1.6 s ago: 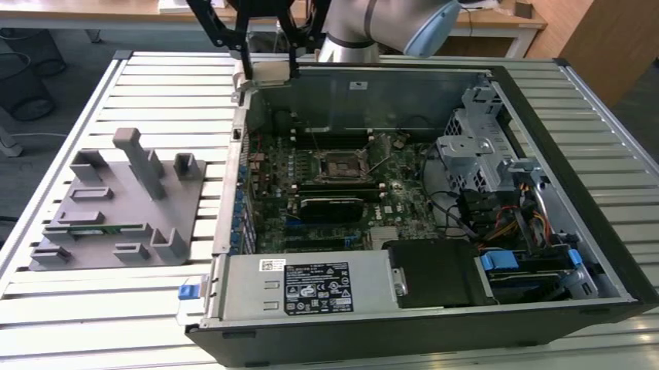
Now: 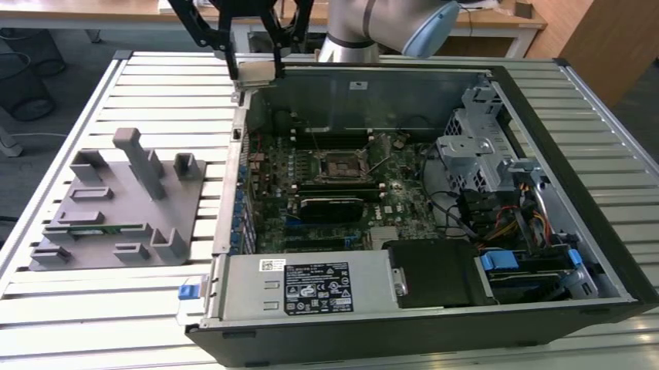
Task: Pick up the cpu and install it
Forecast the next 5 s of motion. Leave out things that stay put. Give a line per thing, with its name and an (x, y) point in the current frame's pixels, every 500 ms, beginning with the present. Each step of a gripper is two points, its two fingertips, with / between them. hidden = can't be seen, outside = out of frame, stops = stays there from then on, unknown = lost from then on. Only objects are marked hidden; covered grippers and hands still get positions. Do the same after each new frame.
silver cpu: (256, 74) (261, 74) (269, 74) (278, 74) (284, 74) (290, 75) (297, 75) (302, 75) stops
gripper: (277, 85)/(240, 86) (281, 85)/(244, 86) (288, 85)/(251, 86) (299, 85)/(262, 86) (307, 85)/(270, 86) (312, 85)/(276, 86) (318, 85)/(281, 86) (321, 85)/(284, 86) stops

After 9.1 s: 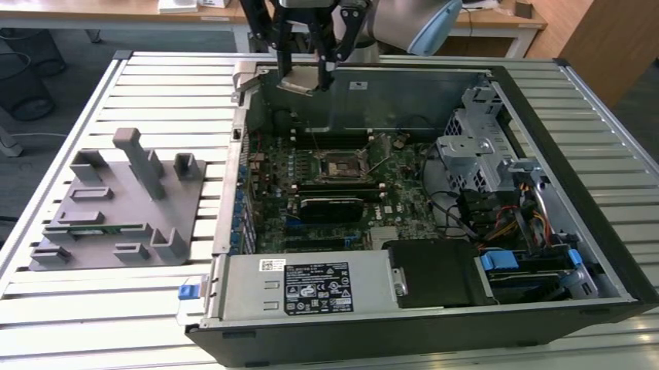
gripper: (321, 96)/(289, 87) (320, 98)/(289, 87) (319, 100)/(290, 87) (318, 101)/(290, 87) (316, 102)/(291, 87) (314, 104)/(292, 87) (313, 105)/(293, 87) stops

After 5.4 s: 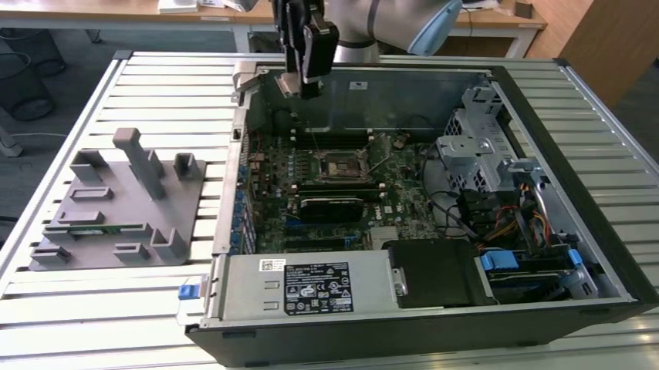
silver cpu: (299, 85) (299, 86) (300, 87) (300, 87) (300, 87) (301, 88) (302, 89) (304, 91) (305, 93) (309, 96) (310, 97)
gripper: (307, 106)/(296, 85) (306, 108)/(297, 86) (305, 110)/(298, 88) (306, 110)/(300, 88) (306, 110)/(300, 88) (306, 110)/(300, 88) (305, 112)/(301, 90) (308, 114)/(304, 92) (308, 116)/(304, 94) (311, 118)/(307, 96) (315, 120)/(311, 98)

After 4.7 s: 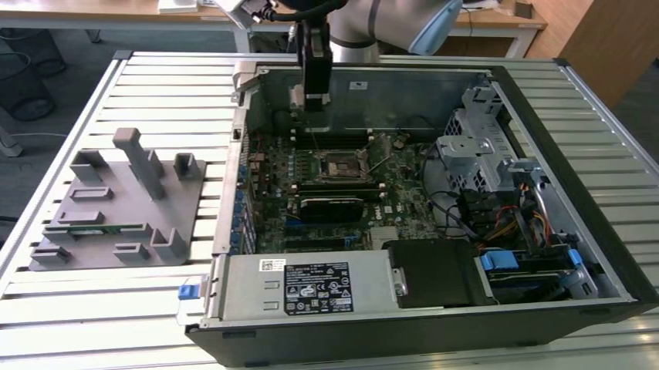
silver cpu: (310, 97) (310, 98) (311, 99) (312, 101) (312, 102) (312, 103) (312, 104) (312, 105) (312, 107) stops

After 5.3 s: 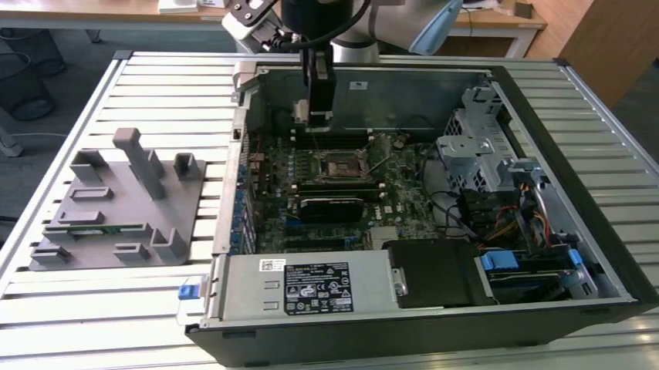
silver cpu: (313, 112) (318, 113) (323, 115) (327, 117) (332, 121) (335, 123) (337, 125) (338, 129) (340, 133) stops
gripper: (316, 133)/(312, 111) (321, 134)/(318, 112) (327, 134)/(323, 113) (330, 136)/(327, 116) (333, 139)/(329, 119) (338, 142)/(334, 122) (338, 144)/(334, 124) (338, 148)/(334, 128) (340, 151)/(337, 131) stops

